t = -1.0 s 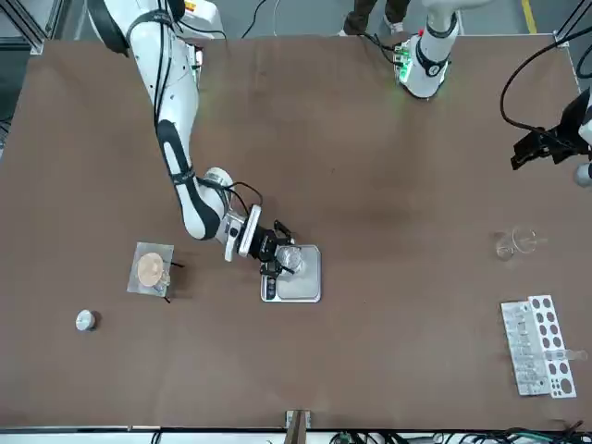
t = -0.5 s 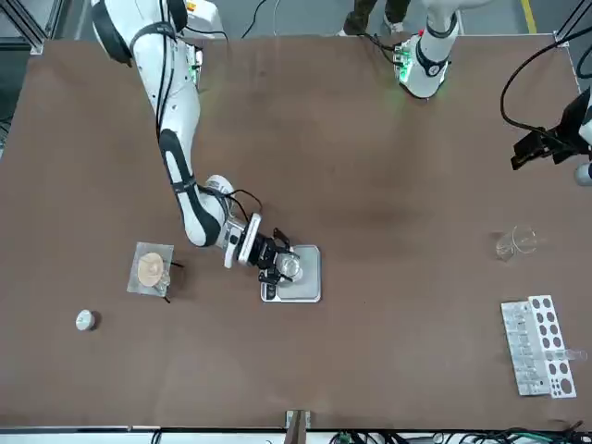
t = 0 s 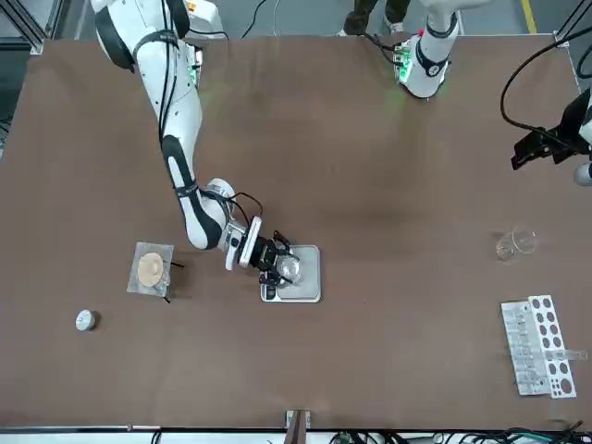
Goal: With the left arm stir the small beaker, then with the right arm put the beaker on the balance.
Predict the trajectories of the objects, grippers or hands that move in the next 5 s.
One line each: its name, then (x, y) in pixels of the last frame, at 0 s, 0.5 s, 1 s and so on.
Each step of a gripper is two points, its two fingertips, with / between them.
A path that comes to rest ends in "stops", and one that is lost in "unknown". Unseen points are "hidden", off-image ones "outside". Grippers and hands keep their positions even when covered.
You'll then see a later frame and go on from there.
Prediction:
left gripper: (300, 259)/(292, 282) (298, 255)/(289, 287) (294, 254)/(281, 290) (286, 253)/(271, 290) (276, 244)/(261, 281) (265, 236)/(248, 274) (262, 233)/(241, 268) (253, 232)/(228, 257) (229, 238)/(199, 247) (184, 238)/(151, 237) (131, 227)/(95, 222)

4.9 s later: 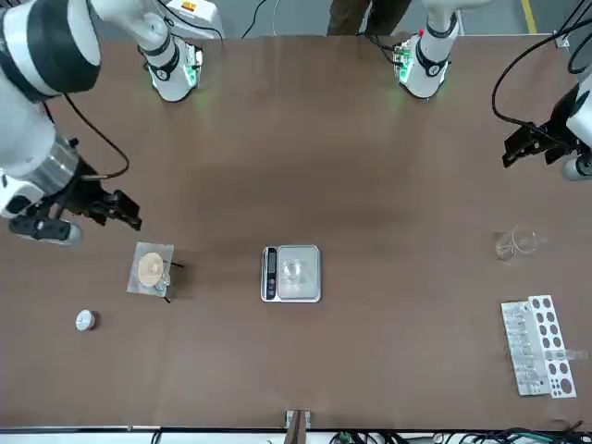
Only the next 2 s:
left gripper: (139, 229)/(103, 225) (102, 219)/(66, 210) (71, 193)/(33, 185) (57, 178)/(17, 171) (64, 179)/(24, 174)

